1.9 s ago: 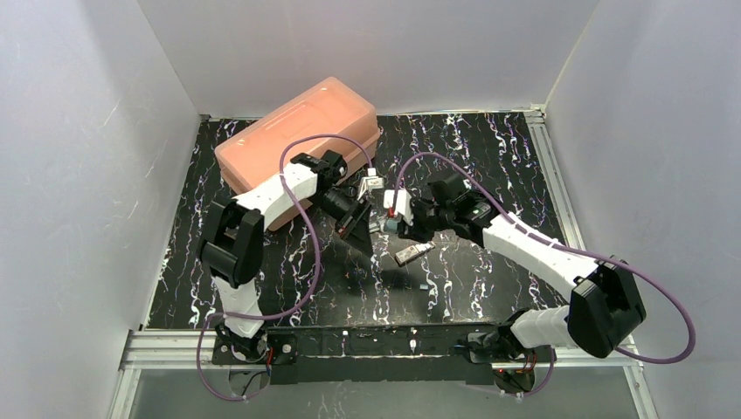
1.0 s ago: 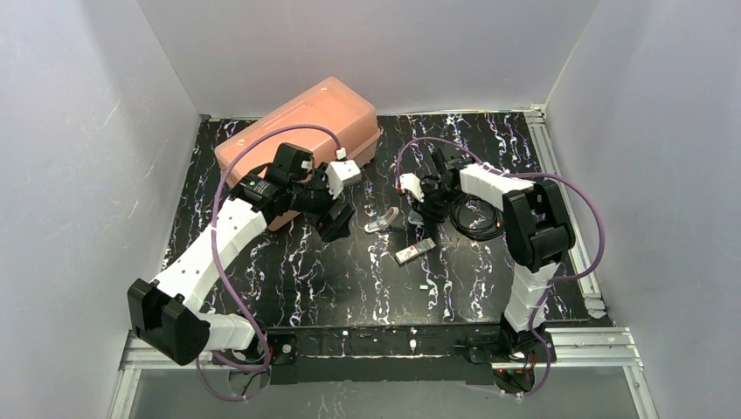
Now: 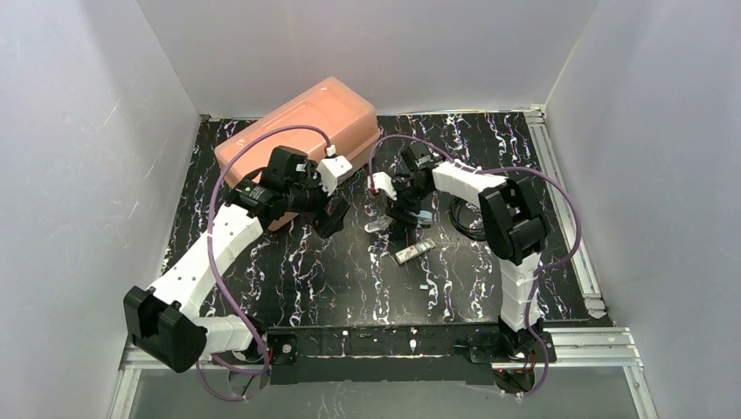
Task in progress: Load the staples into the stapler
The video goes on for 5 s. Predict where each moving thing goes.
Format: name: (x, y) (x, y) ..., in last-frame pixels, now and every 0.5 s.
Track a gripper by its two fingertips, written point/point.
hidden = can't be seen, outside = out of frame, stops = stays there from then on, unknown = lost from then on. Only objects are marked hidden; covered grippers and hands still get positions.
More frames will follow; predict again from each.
robot's left gripper: (322, 198)/(341, 227) (320, 211)/(338, 239) (339, 225)/(350, 244) (355, 228)/(362, 237) (369, 231)/(373, 234) (373, 230)/(374, 231) stops
robot's right gripper: (398, 226)/(397, 207) (392, 224)/(392, 214) (391, 224)/(390, 217) (395, 229)/(395, 222) (398, 235)/(398, 228) (396, 237)/(397, 230) (393, 238)/(395, 231) (383, 244)/(387, 231) (377, 247)/(382, 230) (391, 228)/(397, 210) (399, 244)/(403, 228)

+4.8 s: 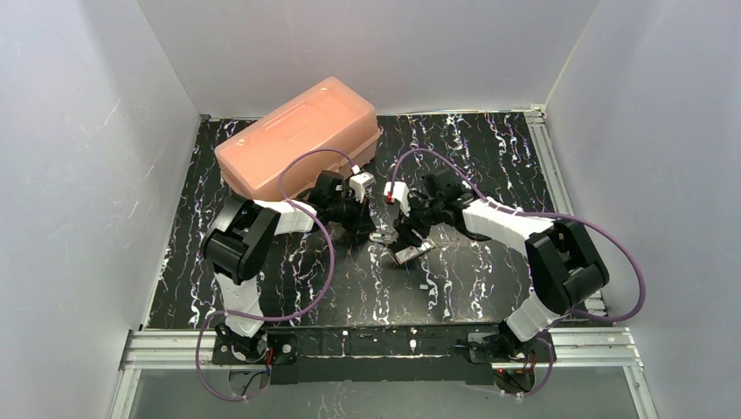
white mini stapler: (380, 234) (380, 235) (380, 235) (380, 235) (380, 235) (381, 235) (386, 226) (385, 209) (385, 204) stops
robot's left gripper: (375, 229)/(376, 230) (375, 229)/(376, 230) (376, 230)/(376, 231) (376, 230)/(376, 231) (376, 231)/(377, 232) (371, 228)/(377, 234) (363, 209)/(374, 220) (361, 194)/(372, 201) (376, 206)/(381, 198) (384, 205)/(385, 202) (379, 213)/(385, 207)
robot's right gripper: (397, 242)/(402, 224) (400, 240)/(402, 234) (390, 239)/(391, 235) (387, 243)/(392, 226) (387, 244)/(390, 232) (389, 244)/(391, 235) (393, 230)/(395, 221) (394, 220)/(396, 210) (385, 205)/(386, 195) (382, 204)/(383, 194) (387, 211)/(389, 201)

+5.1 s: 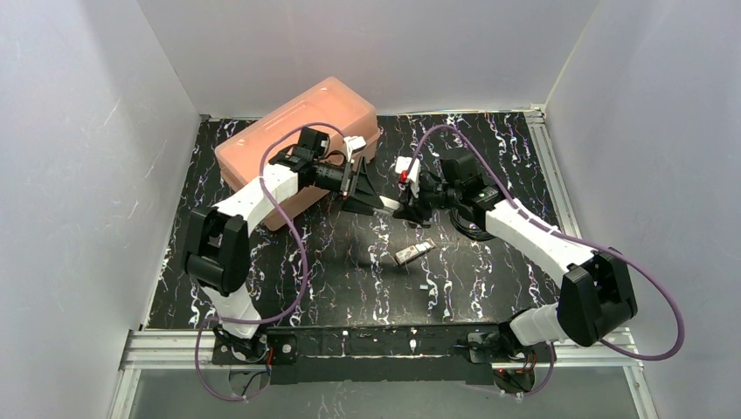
white mini stapler: (390, 205) (386, 218) (382, 230) stops
robot's left gripper: (373, 211)/(383, 207) (340, 193)/(359, 208) (321, 191)/(344, 212) (311, 189)/(337, 210) (307, 189)/(333, 211) (305, 194)/(328, 220) (307, 198)/(329, 224) (305, 201)/(327, 228) (283, 186)/(314, 208) (243, 164)/(284, 176) (240, 166)/(282, 176)
robot's right gripper: (393, 213)/(395, 204) (397, 230)/(399, 221) (391, 236)/(391, 227) (395, 234)/(397, 213) (422, 261)/(424, 241) (429, 278)/(429, 259) (427, 255)/(429, 235) (427, 262)/(431, 242) (439, 203)/(461, 180) (465, 153)/(501, 136) (470, 153)/(505, 138)

